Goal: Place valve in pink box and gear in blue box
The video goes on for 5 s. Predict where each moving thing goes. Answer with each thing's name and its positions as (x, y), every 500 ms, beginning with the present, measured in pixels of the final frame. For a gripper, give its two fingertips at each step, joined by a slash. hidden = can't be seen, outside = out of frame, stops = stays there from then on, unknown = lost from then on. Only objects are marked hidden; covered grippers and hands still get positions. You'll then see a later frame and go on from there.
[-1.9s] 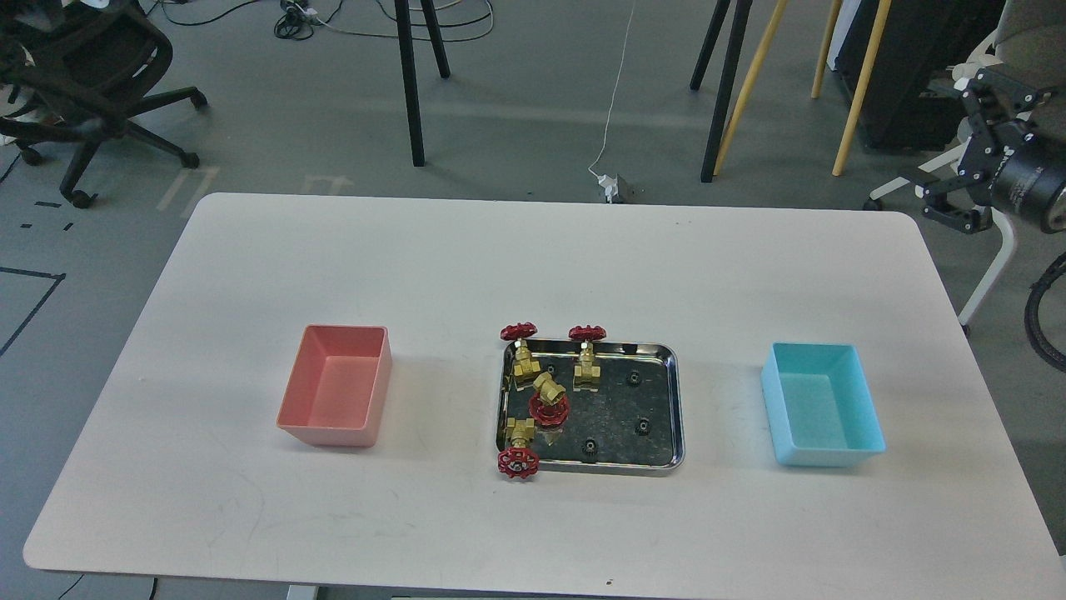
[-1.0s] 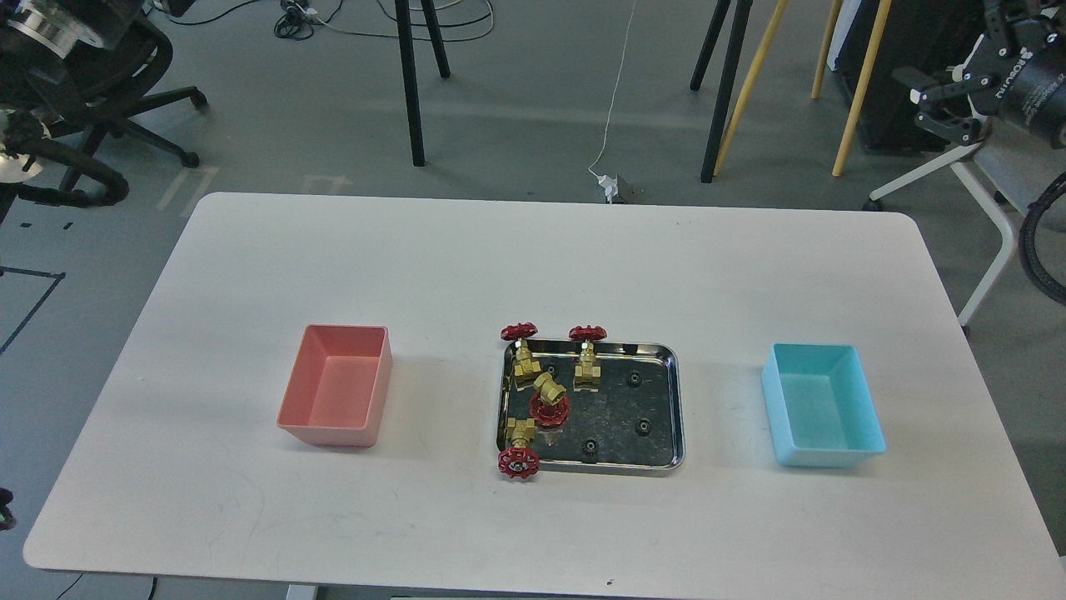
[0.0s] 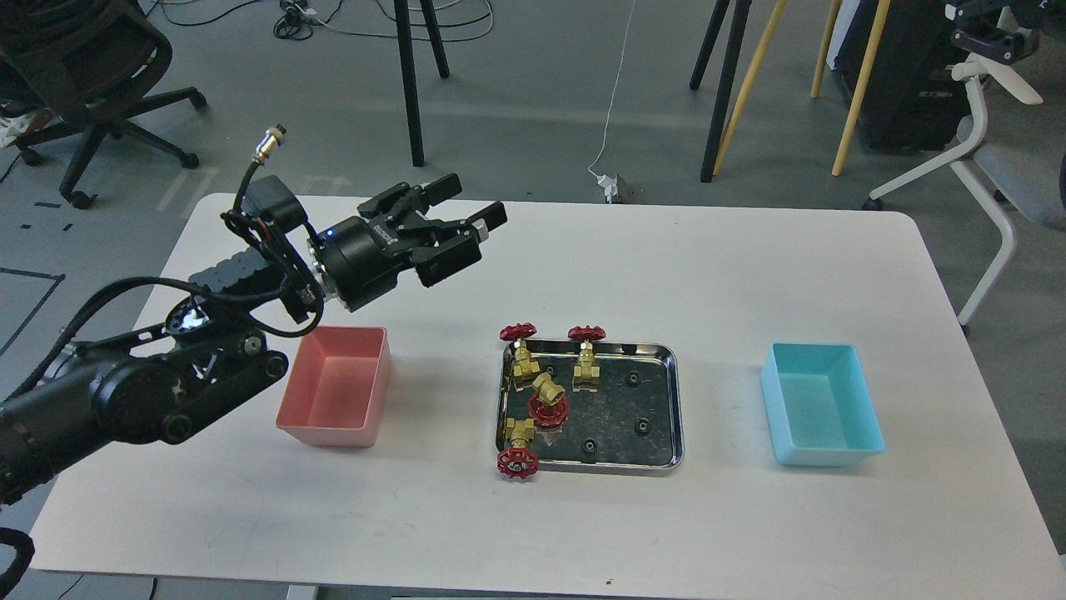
brass valve with red handwheel: (548, 400) (548, 400) (548, 400) (546, 397) (547, 397) (548, 391) (432, 336) (348, 368) (321, 365) (324, 398) (323, 406)
robot's left gripper: (495, 214)/(452, 189) (530, 382)/(491, 342) (565, 409)/(525, 369) (553, 390)/(522, 359) (545, 391)/(543, 388) (548, 387)/(546, 385) (436, 319)/(433, 316) (333, 384)/(328, 380) (332, 381)/(295, 354) (339, 316)/(292, 296) outside
robot's right gripper: outside outside outside outside outside/(928, 1) outside/(927, 14) outside/(933, 7) outside/(905, 8) outside outside/(883, 21) (688, 113)/(735, 146)

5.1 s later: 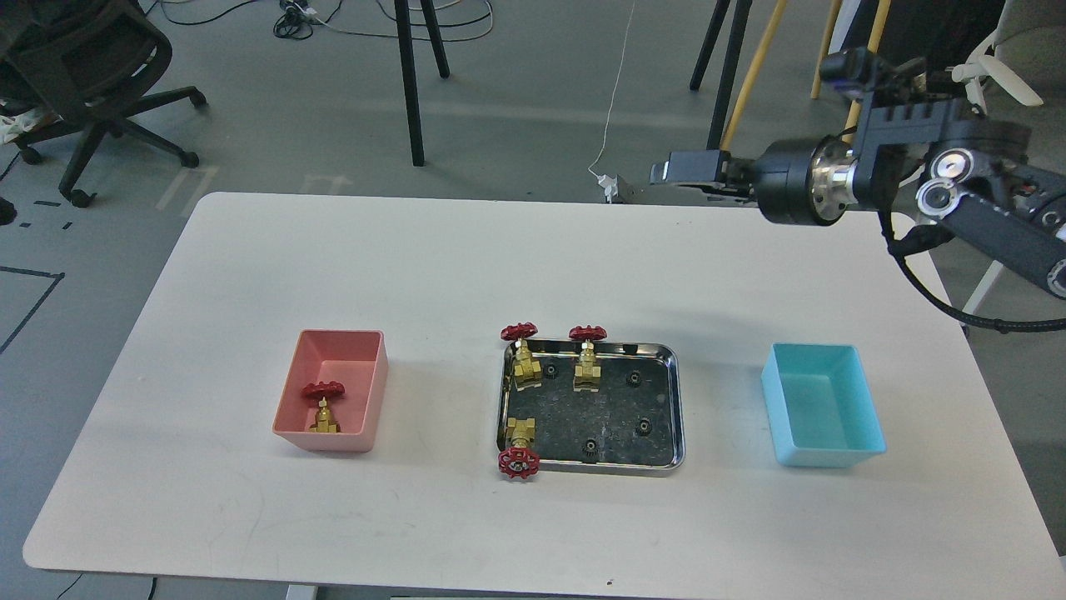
small black gear: (643, 427) (643, 427) (643, 427) (643, 427) (643, 427) (640, 435) (638, 438) (655, 336) (822, 347) (809, 407) (816, 413)
robot's right gripper: (656, 164)/(708, 183) (595, 383)/(643, 348) (626, 439)/(665, 400) (633, 446)/(663, 410) (624, 440)/(647, 413) (629, 431)/(643, 415) (637, 431)/(642, 425) (617, 348)/(621, 345) (826, 337)/(832, 335) (812, 386)/(853, 378) (767, 268)/(811, 273)

